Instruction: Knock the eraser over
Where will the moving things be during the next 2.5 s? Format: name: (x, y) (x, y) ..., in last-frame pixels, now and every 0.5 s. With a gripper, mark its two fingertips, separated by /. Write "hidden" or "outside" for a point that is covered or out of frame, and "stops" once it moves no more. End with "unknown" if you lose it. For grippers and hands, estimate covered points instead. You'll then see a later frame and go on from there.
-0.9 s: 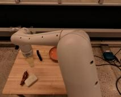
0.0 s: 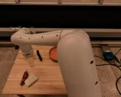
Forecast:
robot's right gripper: (32, 67)/(29, 56) (32, 67)/(29, 56) (32, 67)/(29, 56) (32, 67)/(29, 57) (34, 68)/(32, 58) (37, 66)/(35, 57)

